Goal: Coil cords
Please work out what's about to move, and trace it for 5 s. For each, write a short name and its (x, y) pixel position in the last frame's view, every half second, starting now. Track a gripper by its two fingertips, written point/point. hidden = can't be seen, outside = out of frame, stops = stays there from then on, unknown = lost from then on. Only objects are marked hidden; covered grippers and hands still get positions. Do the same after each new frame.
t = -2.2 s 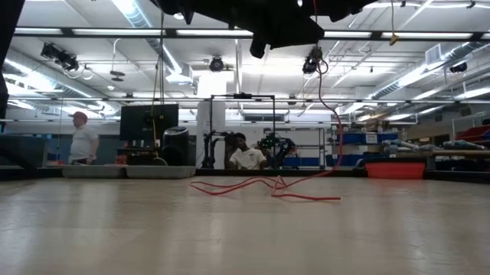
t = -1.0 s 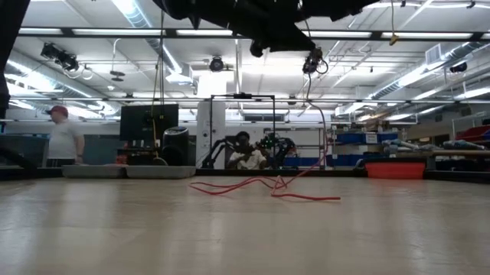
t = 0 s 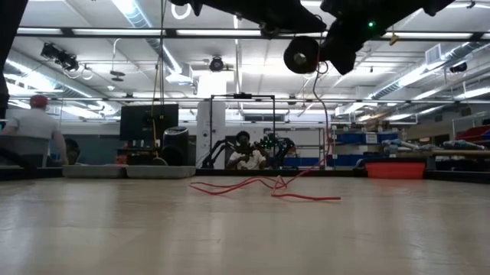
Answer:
red cord: (290, 160) (282, 160) (287, 160) (291, 161) (296, 161) (297, 158) (291, 154) (299, 156) (320, 160) (314, 160) (309, 159)
black spool: (303, 55) (296, 44) (302, 39) (307, 34) (312, 29) (322, 29) (328, 24) (327, 17) (325, 9) hidden hidden
robot's left gripper: (325, 28)/(325, 28) (329, 21)/(329, 21) (333, 12)/(337, 7) (335, 35)/(338, 30) (333, 35)/(337, 28) (335, 25)/(339, 20) (311, 43)/(312, 42) (295, 51)/(296, 51) (311, 33)/(312, 32) outside (327, 14)/outside
robot's right gripper: (310, 58)/(310, 58) (303, 49)/(303, 49) (302, 45)/(302, 45) (303, 38)/(303, 38) (321, 35)/(321, 35) (329, 39)/(329, 39) (336, 29)/(336, 29) (336, 28)/(336, 28) (332, 17)/(332, 17) outside outside

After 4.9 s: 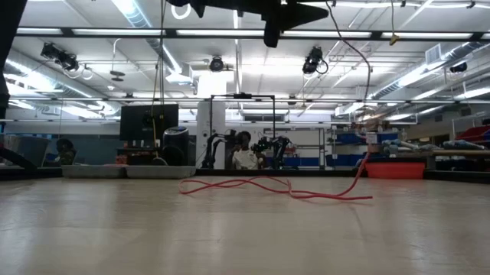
red cord: (309, 159) (306, 159) (297, 159) (284, 158) (286, 159) (283, 160) (292, 162) (291, 161) (289, 159) stops
black spool: hidden hidden hidden (312, 7) (303, 31) (296, 35) (294, 32) (296, 28) (296, 25) (295, 20) (295, 14)
robot's left gripper: (327, 14)/outside (328, 24)/(330, 20) (307, 36)/(307, 36) (290, 20)/(290, 20) (292, 11)/(292, 11) (302, 19)/(304, 17) (306, 18)/(310, 13) (310, 41)/(313, 39) (312, 39)/(312, 39) (310, 56)/(310, 56) (300, 53)/(300, 53)
robot's right gripper: outside outside outside (321, 17)/(321, 17) (310, 43)/(310, 43) (304, 43)/(304, 43) (303, 39)/(303, 39) (302, 36)/(302, 36) (303, 32)/(303, 32) (300, 30)/(300, 30) (306, 22)/(306, 22)

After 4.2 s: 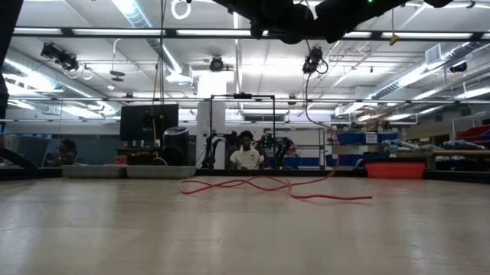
red cord: (288, 158) (287, 158) (285, 157) (283, 156) (279, 156) (275, 155) (272, 153) (274, 151) (278, 149) stops
black spool: (296, 24) (295, 17) (295, 11) (295, 6) (298, 4) (305, 6) (318, 24) (318, 38) (309, 43) (302, 45) (304, 37)
robot's left gripper: (314, 34)/(314, 34) (306, 58)/(306, 58) (298, 50)/(298, 50) (315, 44)/(315, 44) (303, 49)/(304, 50) (285, 61)/(290, 66) (280, 60)/(284, 66) (290, 29)/(293, 35) outside/(309, 2) outside (298, 45)/(303, 47)
robot's right gripper: (302, 33)/(302, 33) (302, 27)/(302, 27) (307, 22)/(307, 22) (306, 14)/(306, 14) (307, 14)/(308, 14) (311, 14)/(312, 14) (326, 30)/(326, 30) (333, 58)/(333, 58) (318, 68)/(318, 68) (310, 55)/(310, 55) (311, 47)/(311, 47)

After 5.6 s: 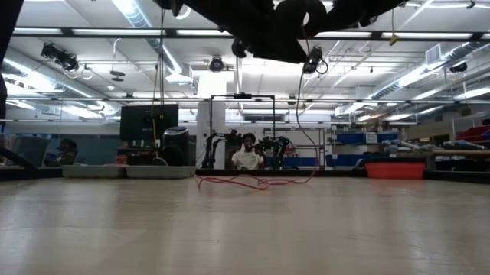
red cord: (276, 145) (277, 145) (277, 144) (278, 145) (279, 147) (281, 148) (280, 147) (281, 146) (284, 147) (289, 146) (295, 145)
black spool: (305, 18) (305, 15) (304, 14) (304, 21) (305, 39) (306, 57) (301, 57) (297, 52) (297, 53) (302, 43) (310, 26)
robot's left gripper: (300, 60)/(306, 60) (307, 58)/(313, 56) (311, 50)/(316, 48) (315, 47)/(315, 47) (319, 45)/(319, 45) (330, 35)/(330, 35) (336, 17)/(336, 17) (337, 22)/(337, 22) (333, 39)/(334, 38) (312, 34)/(315, 35) outside
robot's right gripper: (313, 30)/(313, 30) (312, 27)/(312, 27) (312, 26)/(312, 26) (311, 24)/(311, 24) (311, 48)/(311, 48) (319, 67)/(319, 67) (309, 67)/(309, 67) (300, 52)/(300, 52) (306, 61)/(306, 61) (310, 46)/(310, 46) (320, 27)/(320, 27)

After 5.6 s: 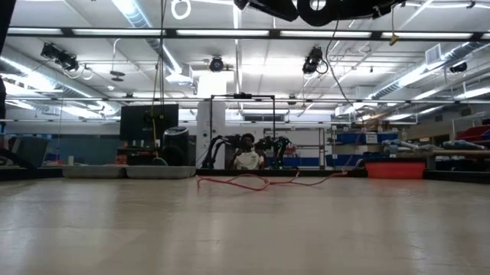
red cord: (302, 143) (317, 145) (332, 147) (326, 145) (321, 142) (322, 141) (322, 141) (322, 140) (321, 140) (312, 138) (298, 136)
black spool: (318, 5) (322, 9) (326, 13) (320, 7) (314, 2) (314, 0) (315, 1) hidden hidden hidden hidden
robot's left gripper: (293, 18)/(296, 17) (311, 25)/(315, 22) (313, 16)/(317, 13) (305, 6)/(305, 6) outside outside outside outside outside outside outside
robot's right gripper: (325, 17)/(325, 17) (341, 22)/(341, 22) (331, 28)/(331, 28) (338, 11)/(338, 12) (362, 54)/(360, 55) (361, 87)/(359, 88) (368, 83)/(365, 85) (370, 92)/(367, 95) (367, 92)/(366, 93) (348, 57)/(348, 57) (305, 65)/(305, 65)

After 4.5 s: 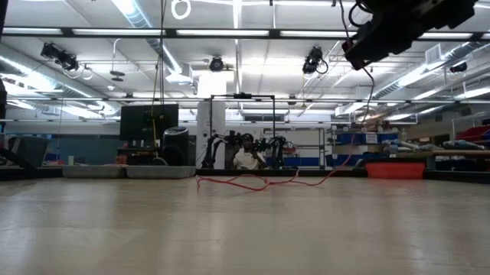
red cord: (312, 138) (298, 136) (296, 133) (297, 136) (296, 140) (307, 139) (313, 137) (303, 137) (295, 137) (293, 142) (300, 144)
black spool: hidden hidden (328, 11) (334, 31) (328, 47) (331, 40) (336, 27) (348, 0) hidden hidden hidden
robot's left gripper: outside outside (313, 5)/(313, 5) (318, 28)/(318, 28) (311, 44)/(311, 44) (308, 61)/(308, 61) (325, 21)/(325, 21) outside outside outside outside
robot's right gripper: (348, 57)/(348, 57) (305, 65)/(305, 65) (309, 45)/(309, 45) (315, 41)/(315, 41) (324, 30)/(324, 30) (353, 29)/(353, 29) (358, 48)/(357, 49) (354, 29)/(350, 32) (335, 55)/(332, 57) (345, 59)/(343, 61) (353, 46)/(350, 49)

